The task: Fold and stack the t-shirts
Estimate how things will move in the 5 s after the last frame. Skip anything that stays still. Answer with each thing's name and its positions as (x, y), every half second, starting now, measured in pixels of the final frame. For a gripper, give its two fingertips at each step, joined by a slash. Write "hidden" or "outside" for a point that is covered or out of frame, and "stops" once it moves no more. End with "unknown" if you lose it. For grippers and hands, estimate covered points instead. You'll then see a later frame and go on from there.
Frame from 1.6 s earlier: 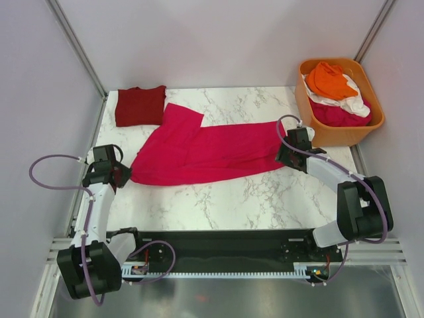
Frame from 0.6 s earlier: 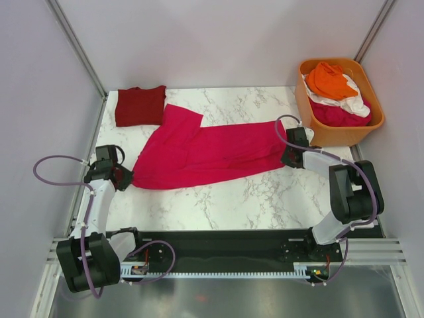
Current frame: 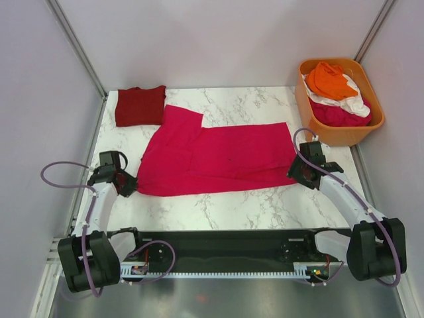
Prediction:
robot's left gripper: (136, 188)/(136, 188) (140, 188)/(140, 188) (141, 187)/(141, 187) (141, 187)/(141, 187) (139, 186)/(139, 186) (140, 187)/(140, 187) (126, 160)/(138, 145) (169, 94)/(180, 88) (164, 113)/(181, 108) (165, 115)/(180, 111) (169, 117)/(172, 116)
robot's right gripper: (289, 176)/(302, 182) (277, 159)/(287, 163) (276, 164)/(286, 167) (283, 162)/(284, 162) (291, 153)/(291, 153) (287, 142)/(299, 148) (262, 119)/(279, 125) (217, 147)/(229, 149) (227, 152)/(240, 154) (229, 156)/(243, 157) (234, 155)/(247, 157)

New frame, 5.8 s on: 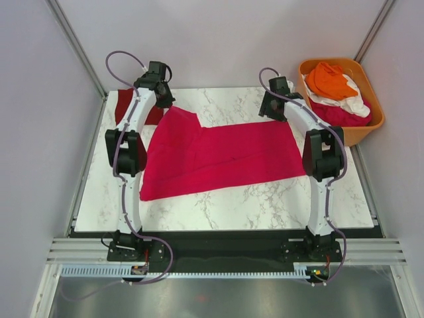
crimson pink t-shirt: (214, 157) (214, 157) (213, 155) (213, 154) (213, 154) (213, 162) (213, 167) stops
robot's left gripper: (170, 107)/(170, 107) (160, 116)/(160, 116) (149, 114)/(149, 114) (149, 114)/(149, 114) (151, 112)/(151, 112) (142, 134)/(142, 134) (137, 181)/(158, 173) (136, 168)/(150, 159) (130, 169)/(141, 162) (124, 171)/(138, 164) (123, 170)/(136, 164)
robot's right gripper: (263, 116)/(277, 120) (269, 118)/(284, 120) (268, 117)/(283, 119) (273, 115)/(279, 117) (275, 116)/(275, 116) (279, 131)/(279, 131) (280, 153)/(296, 157) (215, 146)/(229, 145) (169, 161)/(178, 159) (174, 153)/(185, 149) (172, 153)/(181, 150)

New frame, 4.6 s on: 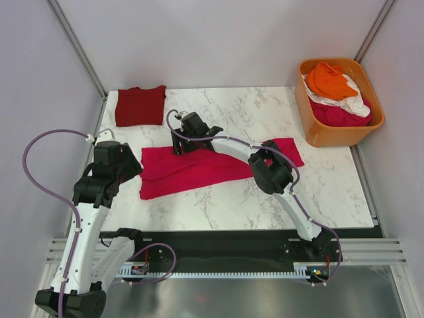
robot's left gripper: (124, 171)/(138, 164) (123, 170)/(136, 164) (123, 170)/(135, 164) (122, 170)/(133, 164) (121, 170)/(132, 164) (123, 171)/(137, 164) (131, 175)/(147, 163) (121, 174)/(138, 164) (115, 174)/(131, 164) (114, 174)/(131, 164) (134, 175)/(151, 164)
robot's right gripper: (174, 153)/(185, 149) (172, 154)/(181, 151) (176, 155)/(179, 154) (178, 155)/(179, 155) (182, 168)/(182, 168) (184, 190)/(194, 182) (167, 176)/(182, 164) (162, 175)/(173, 167) (163, 176)/(164, 175) (150, 204)/(160, 195) (192, 159)/(210, 152)

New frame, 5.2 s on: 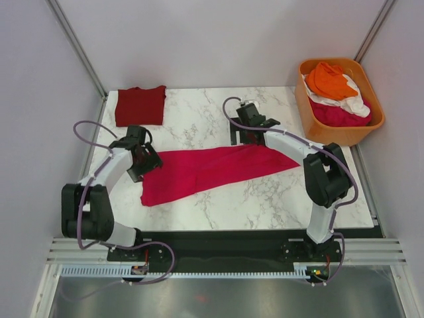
crimson pink t-shirt: (213, 169) (215, 165) (209, 163) (205, 162) (206, 162) (206, 162) (205, 162) (203, 164) (200, 166) stops
robot's left gripper: (144, 179)/(160, 168) (158, 171)/(158, 171) (171, 112)/(171, 112) (186, 105)/(202, 98) (161, 75)/(180, 68) (170, 165)/(189, 162) (176, 207)/(193, 202) (177, 211)/(194, 207) (179, 228)/(196, 229) (179, 236)/(196, 239) (176, 233)/(183, 230)
robot's right gripper: (236, 140)/(256, 139) (258, 147)/(278, 148) (238, 175)/(257, 175) (207, 201)/(227, 193) (214, 161)/(234, 157) (231, 200)/(249, 195) (232, 214)/(242, 212) (218, 228)/(222, 227) (221, 221)/(240, 214) (223, 216)/(240, 210) (221, 222)/(236, 216)

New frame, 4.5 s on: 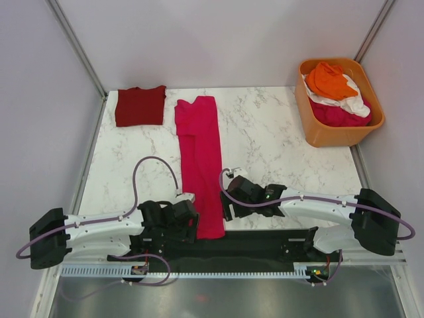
crimson pink t-shirt: (200, 166) (200, 166) (200, 166) (200, 166) (200, 167) (200, 167) (200, 167) (199, 164) (197, 152) (197, 146) (197, 144)
robot's left gripper: (179, 236)/(196, 239) (177, 233)/(184, 230) (176, 232)/(185, 227) (181, 228)/(189, 225) (176, 234)/(185, 231) (180, 233)/(192, 228) (186, 231)/(186, 231) (189, 224)/(189, 224) (175, 199)/(175, 199) (180, 168)/(180, 168) (185, 153)/(185, 153)
robot's right gripper: (223, 216)/(240, 210) (221, 221)/(237, 215) (218, 231)/(231, 225) (215, 231)/(221, 228) (220, 234)/(221, 234) (220, 234)/(220, 234) (220, 235)/(220, 235) (218, 229)/(218, 229) (212, 193)/(212, 193) (211, 176)/(212, 176) (212, 164)/(212, 164)

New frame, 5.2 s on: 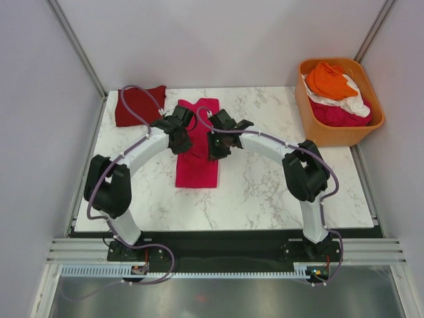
crimson pink t-shirt: (197, 143) (197, 143) (197, 143) (197, 143) (197, 143) (197, 144) (198, 145) (198, 146) (198, 146) (198, 147) (198, 155)
robot's left gripper: (185, 150)/(185, 150) (168, 139)/(186, 130) (162, 163)/(178, 155) (171, 182)/(183, 175) (172, 187)/(182, 180) (173, 187)/(183, 180) (174, 187)/(184, 181) (177, 188)/(191, 179) (174, 188)/(188, 178) (184, 188)/(184, 188) (181, 193)/(181, 193)
robot's right gripper: (209, 160)/(212, 159) (210, 138)/(228, 137) (213, 157)/(226, 156) (214, 180)/(230, 182) (210, 181)/(222, 183) (211, 186)/(214, 187) (213, 187)/(213, 187) (215, 190)/(215, 190) (214, 190)/(214, 190) (214, 191)/(214, 191) (217, 197)/(217, 197)

